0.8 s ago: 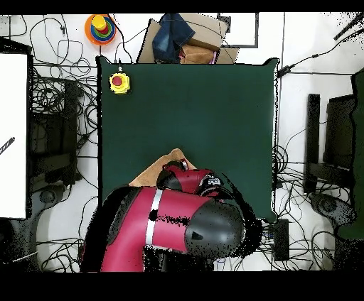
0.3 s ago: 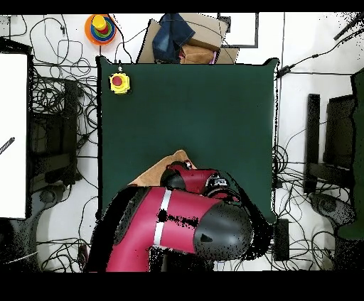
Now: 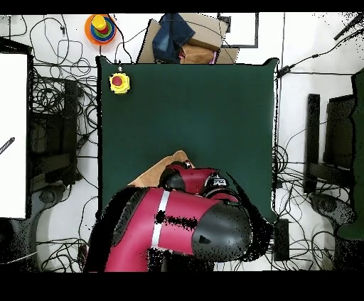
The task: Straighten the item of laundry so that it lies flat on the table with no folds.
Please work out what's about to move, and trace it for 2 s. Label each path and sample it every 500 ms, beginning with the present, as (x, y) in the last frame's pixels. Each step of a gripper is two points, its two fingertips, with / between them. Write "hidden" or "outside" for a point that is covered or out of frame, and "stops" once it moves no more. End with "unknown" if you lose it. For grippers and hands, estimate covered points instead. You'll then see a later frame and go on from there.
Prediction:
tan towel: (173, 187) (167, 187) (165, 184) stops
robot gripper: (186, 167)/(177, 169) (180, 166)/(172, 168) (177, 161)/(165, 164) (173, 152)/(159, 156) (172, 145)/(157, 149)

